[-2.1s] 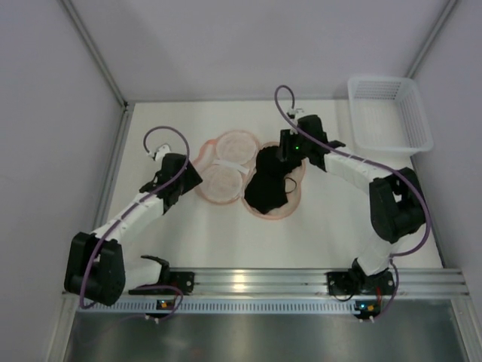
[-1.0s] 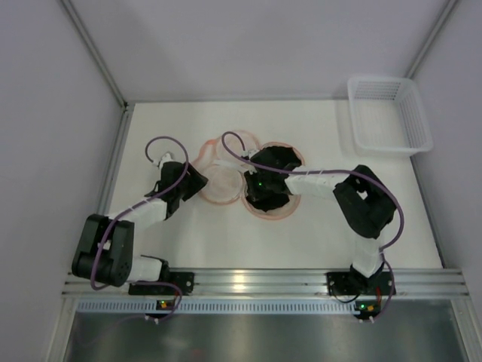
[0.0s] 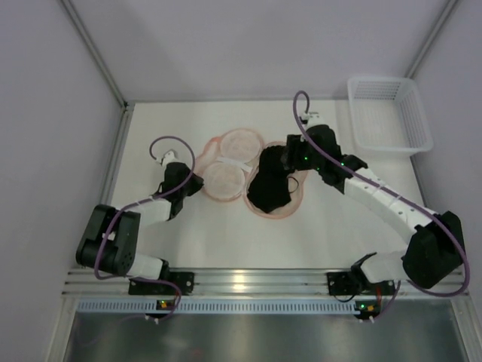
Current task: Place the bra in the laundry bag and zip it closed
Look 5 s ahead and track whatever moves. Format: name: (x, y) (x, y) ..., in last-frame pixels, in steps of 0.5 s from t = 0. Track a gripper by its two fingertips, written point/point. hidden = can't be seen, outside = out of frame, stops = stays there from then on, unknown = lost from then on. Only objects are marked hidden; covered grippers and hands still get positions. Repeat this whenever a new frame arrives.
pink floral mesh laundry bag: (252, 173) (256, 174) (271, 177) (263, 183) (255, 186) (259, 191) (259, 192) (259, 193) (257, 193) (260, 191) (268, 187)
black bra: (273, 179) (272, 179) (287, 179) (277, 188) (264, 195) (263, 193) (260, 192) hidden hidden hidden hidden
robot's left gripper: (202, 180)/(202, 179) (216, 167)/(216, 167) (248, 179)/(248, 179) (223, 176)/(223, 176) (222, 178)/(222, 178) (260, 204)/(260, 204) (266, 205)/(276, 215) (238, 171)/(259, 172) (217, 184)/(236, 181) (221, 184)/(239, 181) (223, 184)/(240, 182)
robot's right gripper: (283, 159)/(296, 158) (302, 188)/(315, 190) (302, 195)/(312, 197) (302, 176)/(315, 178) (294, 193)/(300, 193) (286, 186)/(290, 187) (286, 162)/(301, 164) (293, 170)/(308, 171) (271, 178)/(281, 177) (277, 177)/(277, 177) (281, 164)/(281, 164)

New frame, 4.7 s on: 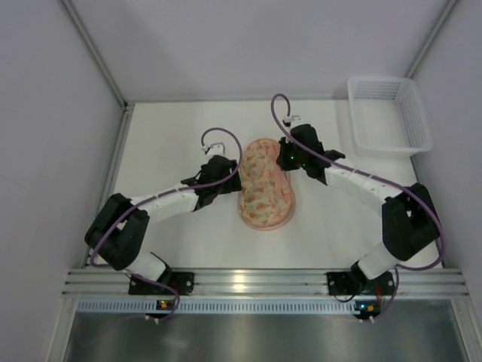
pink floral mesh laundry bag: (266, 186) (269, 188) (270, 189) (270, 188) (265, 182) (256, 176) (253, 174) (252, 174) (244, 178) (238, 182) (231, 181)
robot's left gripper: (222, 184)/(240, 181) (224, 184)/(241, 182) (237, 163)/(254, 162) (246, 164)/(259, 162) (240, 168)/(253, 167) (231, 157)/(245, 157) (248, 139)/(260, 143) (252, 163)/(261, 164) (237, 169)/(245, 165) (233, 171)/(244, 167) (228, 177)/(242, 178)
robot's right gripper: (277, 162)/(277, 162) (289, 174)/(292, 174) (287, 168)/(301, 166) (286, 180)/(287, 180) (279, 171)/(280, 171) (259, 151)/(260, 151) (291, 134)/(296, 133) (297, 172)/(303, 172) (283, 179)/(290, 179) (271, 185)/(276, 184) (256, 160)/(258, 160)

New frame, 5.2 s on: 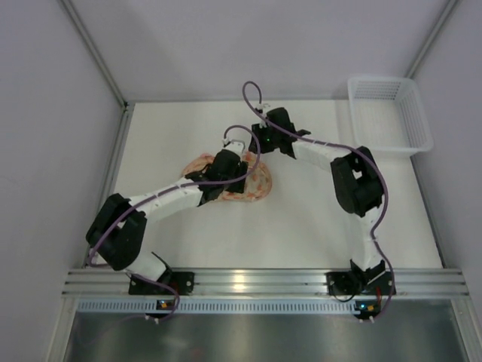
pink floral mesh laundry bag: (227, 179) (230, 179) (228, 179) (227, 178) (227, 178) (227, 178) (227, 177) (227, 177) (229, 176) (233, 174) (241, 174)
robot's left gripper: (230, 180)/(244, 183) (229, 176)/(248, 179) (229, 176)/(246, 173) (228, 176)/(245, 173) (228, 176)/(245, 172) (228, 175)/(244, 172) (228, 175)/(244, 173) (227, 175)/(244, 172) (228, 174)/(243, 173) (233, 174)/(247, 177) (241, 169)/(251, 175)
robot's right gripper: (249, 149)/(254, 148) (269, 174)/(288, 170) (257, 195)/(273, 189) (260, 190)/(269, 186) (263, 186)/(263, 186) (259, 193)/(268, 188) (257, 190)/(263, 187) (260, 187)/(260, 187) (265, 187)/(265, 187) (278, 181)/(278, 181) (279, 193)/(279, 193)

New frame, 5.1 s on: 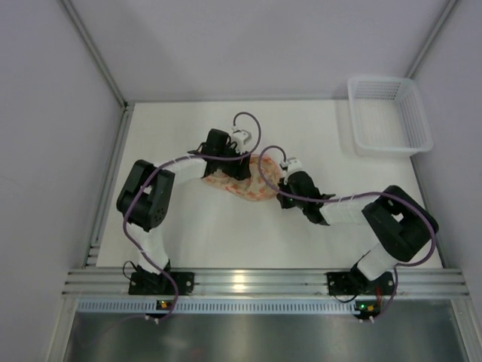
pink floral mesh laundry bag: (242, 173) (243, 167) (240, 165) (241, 164) (243, 165) (245, 164) (248, 158) stops
robot's left gripper: (242, 170)/(251, 176) (231, 163)/(244, 167) (243, 183)/(257, 183) (243, 187)/(256, 186) (241, 191)/(252, 191) (228, 190)/(239, 189) (222, 176)/(232, 175) (221, 161)/(232, 160) (237, 184)/(247, 184) (237, 186)/(246, 185) (235, 188)/(244, 187)
robot's right gripper: (277, 196)/(277, 196) (265, 201)/(265, 201) (261, 202)/(261, 202) (263, 201)/(263, 201) (273, 196)/(273, 196) (274, 192)/(274, 192) (263, 198)/(263, 198) (256, 195)/(256, 195) (255, 194)/(255, 194) (259, 192)/(259, 192) (272, 181)/(272, 181)

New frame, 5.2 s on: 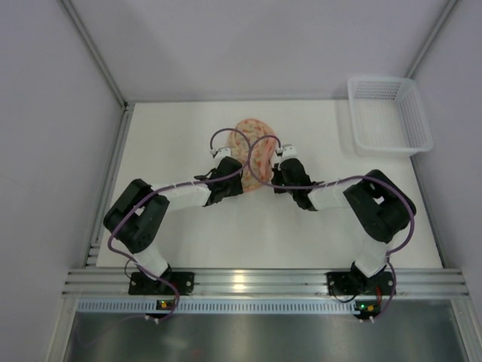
pink floral mesh laundry bag: (249, 155) (252, 157) (248, 161) (247, 160) (246, 159) (246, 158) (247, 157) (246, 159) (245, 166) (240, 172) (235, 170)
robot's left gripper: (231, 189)/(239, 188) (213, 185)/(221, 183) (211, 171)/(221, 170) (225, 191)/(234, 190) (227, 186)/(236, 184) (227, 186)/(235, 184) (225, 187)/(232, 185) (218, 187)/(224, 185) (203, 185)/(210, 182) (192, 175)/(199, 173) (219, 167)/(227, 165)
robot's right gripper: (274, 180)/(274, 180) (273, 181)/(273, 181) (257, 191)/(257, 191) (251, 189)/(251, 189) (249, 188)/(249, 188) (251, 187)/(251, 187) (263, 177)/(263, 177) (285, 166)/(285, 166) (282, 180)/(282, 180) (267, 200)/(267, 200) (256, 200)/(256, 200)

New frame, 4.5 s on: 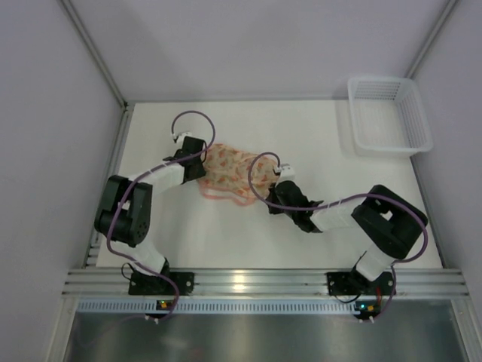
pink floral mesh laundry bag: (240, 172) (234, 170) (231, 169) (230, 170) (226, 171) (222, 169) (223, 165) (223, 163) (223, 162) stops
robot's left gripper: (192, 174)/(199, 172) (222, 170)/(230, 169) (233, 184)/(241, 183) (233, 188)/(240, 186) (229, 189)/(235, 187) (217, 187)/(223, 185) (218, 177)/(225, 176) (232, 187)/(239, 187) (232, 193)/(238, 191) (231, 193)/(237, 191) (220, 190)/(226, 188)
robot's right gripper: (266, 200)/(266, 200) (256, 200)/(256, 200) (258, 199)/(258, 199) (263, 195)/(263, 195) (275, 184)/(275, 184) (263, 190)/(263, 190) (248, 200)/(248, 200) (246, 197)/(246, 197) (248, 197)/(248, 197) (265, 182)/(265, 182) (266, 181)/(266, 181)

